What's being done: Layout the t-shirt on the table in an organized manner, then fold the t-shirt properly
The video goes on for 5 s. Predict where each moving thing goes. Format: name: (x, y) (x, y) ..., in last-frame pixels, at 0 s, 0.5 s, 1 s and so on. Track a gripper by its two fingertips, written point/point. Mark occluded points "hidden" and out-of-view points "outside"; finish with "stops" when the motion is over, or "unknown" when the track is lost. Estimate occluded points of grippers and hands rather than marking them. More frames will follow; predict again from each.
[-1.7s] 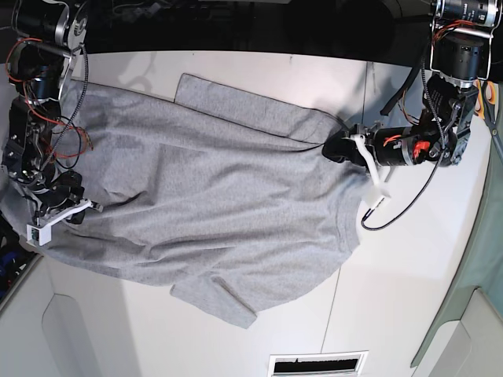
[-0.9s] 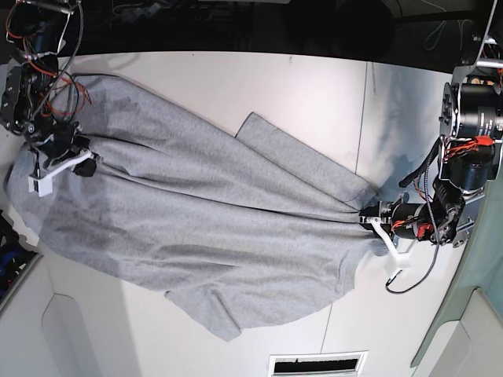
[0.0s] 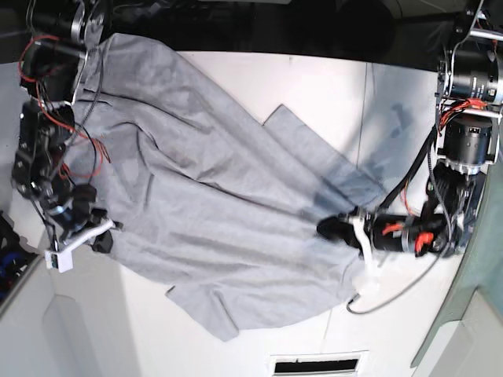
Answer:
grey t-shirt: (206, 194) (212, 195) (217, 196) (221, 196) (221, 192) (220, 188) (234, 186) (248, 185) (251, 185) (251, 181) (251, 177)
robot's left gripper: (319, 232)/(318, 232) (260, 132)/(259, 132) (315, 189)/(314, 189) (308, 222)/(308, 222) (278, 172)/(277, 171) (264, 137)/(263, 137) (343, 218)/(342, 218) (323, 247)/(319, 245) (369, 179)/(365, 177) (408, 200)/(407, 199) (387, 256)/(386, 255)
robot's right gripper: (112, 245)/(112, 245) (130, 225)/(130, 225) (107, 184)/(106, 184) (179, 153)/(179, 153) (153, 253)/(153, 253) (147, 228)/(147, 228) (158, 168)/(158, 168) (160, 192)/(160, 192) (140, 240)/(140, 240) (120, 203)/(120, 203) (117, 150)/(117, 150)

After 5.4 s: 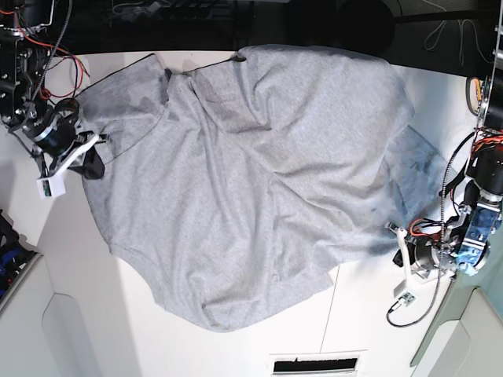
grey t-shirt: (251, 174) (251, 174) (241, 172) (231, 170) (227, 170) (227, 170) (227, 170) (227, 177) (228, 186) stops
robot's left gripper: (388, 262)/(387, 261) (404, 183)/(403, 182) (409, 215)/(408, 214) (395, 243)/(394, 243) (415, 264)/(407, 259) (426, 208)/(416, 205) (376, 134)/(373, 133) (384, 174)/(382, 174) (379, 216)/(376, 215) (406, 188)/(396, 183) (409, 153)/(394, 146)
robot's right gripper: (108, 177)/(108, 177) (133, 220)/(133, 220) (119, 187)/(119, 187) (84, 176)/(84, 176) (74, 188)/(74, 188) (37, 167)/(37, 167) (56, 150)/(56, 150) (57, 153)/(57, 153) (56, 157)/(56, 157) (34, 112)/(23, 110) (62, 81)/(48, 80)

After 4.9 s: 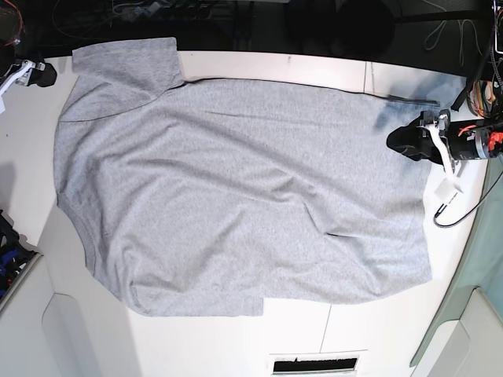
grey t-shirt: (228, 186) (228, 186) (228, 186) (228, 186) (229, 186) (230, 192) (232, 201) (241, 223) (241, 227) stops
robot's left gripper: (399, 152)/(384, 143) (431, 147)/(415, 142) (441, 135)/(424, 132) (420, 123)/(405, 122) (407, 123)/(406, 123) (420, 144)/(418, 144) (427, 146)/(425, 146) (427, 159)/(426, 159) (418, 196)/(417, 195) (425, 198)/(409, 195) (423, 192)/(405, 191)
robot's right gripper: (52, 83)/(40, 81) (88, 83)/(73, 81) (108, 84)/(95, 83) (111, 83)/(97, 82) (111, 79)/(110, 79) (80, 94)/(79, 94) (54, 146)/(53, 146) (70, 212)/(69, 212) (71, 216)/(70, 216) (66, 218)/(53, 213) (53, 189)/(35, 175)

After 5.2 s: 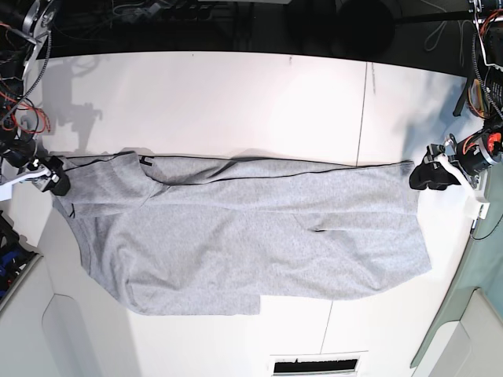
grey t-shirt: (240, 229) (240, 229) (240, 229) (233, 205) (222, 166) (217, 148) stops
robot's left gripper: (427, 188)/(408, 186) (426, 195)/(408, 199) (392, 186)/(390, 186) (402, 152)/(400, 151) (402, 108)/(401, 107) (404, 104)/(398, 101) (409, 142)/(395, 135) (409, 181)/(393, 172) (422, 199)/(402, 192) (418, 217)/(399, 218) (393, 223)/(379, 225)
robot's right gripper: (72, 190)/(54, 177) (93, 195)/(76, 183) (92, 192)/(78, 181) (64, 182)/(62, 181) (48, 107)/(46, 107) (41, 92)/(35, 90) (37, 112)/(24, 108) (6, 187)/outside (42, 203)/(25, 196) (70, 205)/(53, 198) (75, 206)/(59, 199)

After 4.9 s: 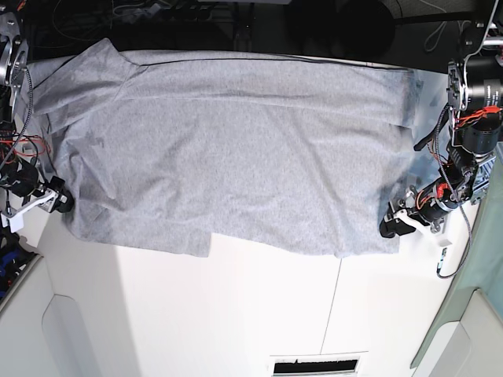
grey t-shirt: (215, 147) (217, 147) (209, 141) (205, 135) (204, 134) (205, 134) (205, 134) (202, 125) (201, 113) (201, 109) (202, 107)
robot's left gripper: (395, 223)/(375, 225) (391, 221)/(390, 221) (409, 193)/(408, 192) (406, 170)/(405, 170) (407, 167)/(406, 167) (406, 159)/(405, 159) (406, 160)/(405, 160) (412, 166)/(412, 166) (415, 145)/(414, 144) (417, 115)/(409, 109) (443, 133)/(429, 127)
robot's right gripper: (75, 204)/(59, 198) (65, 216)/(63, 216) (38, 188)/(36, 188) (25, 194)/(10, 188) (71, 239)/(52, 235) (114, 211)/(95, 215) (105, 213)/(105, 213) (56, 204)/(55, 204) (52, 156)/(52, 156) (76, 114)/(62, 116) (72, 149)/(71, 149)

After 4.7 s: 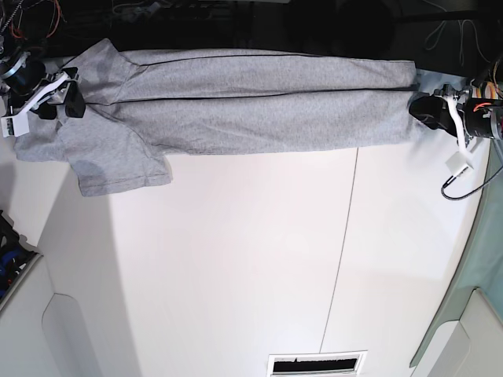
grey t-shirt: (201, 108) (203, 107) (204, 106) (206, 112) (208, 123) (208, 126) (208, 130) (209, 131) (210, 132) (164, 141) (183, 150)
robot's left gripper: (420, 120)/(409, 111) (430, 117)/(415, 111) (416, 107)/(397, 104) (388, 97)/(386, 97) (407, 168)/(405, 168) (388, 189)/(385, 187) (296, 170)/(286, 160) (266, 168)/(247, 152) (282, 183)/(262, 167) (338, 172)/(317, 161) (273, 131)/(253, 120)
robot's right gripper: (82, 119)/(58, 121) (77, 135)/(77, 135) (83, 118)/(83, 118) (84, 122)/(84, 122) (79, 153)/(79, 153) (79, 164)/(79, 164) (47, 153)/(47, 153) (100, 125)/(82, 119) (124, 122)/(121, 121) (56, 149)/(54, 149) (116, 188)/(114, 189)

